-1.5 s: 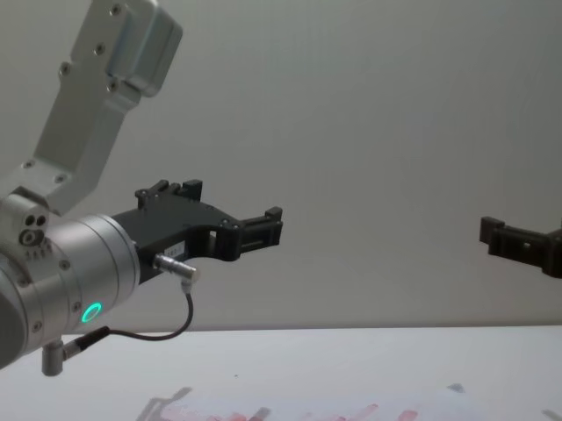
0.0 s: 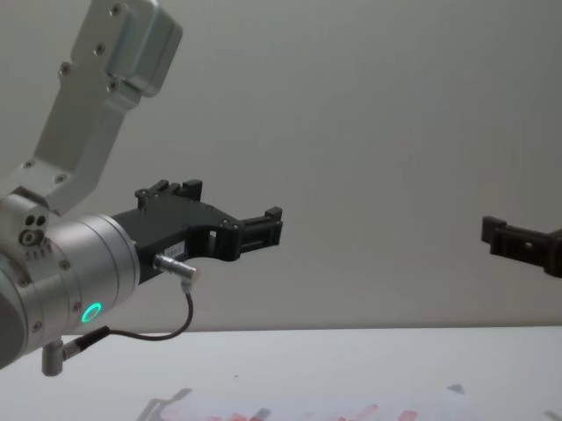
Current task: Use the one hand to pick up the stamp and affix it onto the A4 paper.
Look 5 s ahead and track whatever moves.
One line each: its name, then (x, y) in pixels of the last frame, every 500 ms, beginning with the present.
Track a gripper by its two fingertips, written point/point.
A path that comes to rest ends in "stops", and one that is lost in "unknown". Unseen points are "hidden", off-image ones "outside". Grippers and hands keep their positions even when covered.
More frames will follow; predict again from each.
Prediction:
wooden stamp: hidden hidden hidden hidden hidden hidden hidden hidden (533, 379) (464, 351) (422, 377)
right gripper: (488, 229)/(560, 206) (542, 265)/(560, 242) outside outside outside outside outside outside outside (448, 339)/(472, 330) (407, 368)/(429, 361)

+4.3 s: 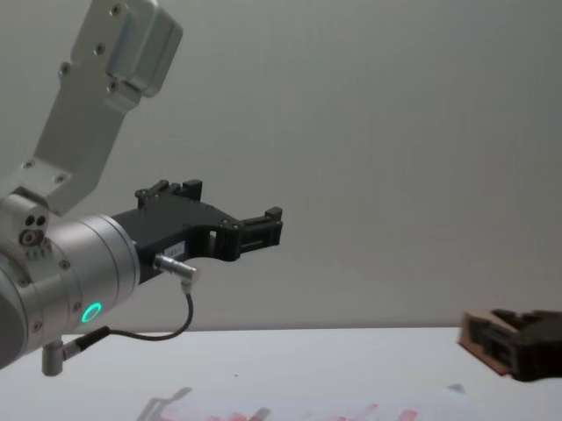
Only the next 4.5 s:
wooden stamp: (490, 342) (424, 365) (418, 396) (412, 419) (408, 419) (453, 367) (509, 302) hidden hidden hidden
right gripper: (474, 330)/(499, 320) (409, 353)/(431, 346) (403, 391)/(425, 384) (398, 419)/(420, 413) (395, 416)/(418, 406) (440, 359)/(464, 351) (496, 289)/(522, 282) outside outside outside

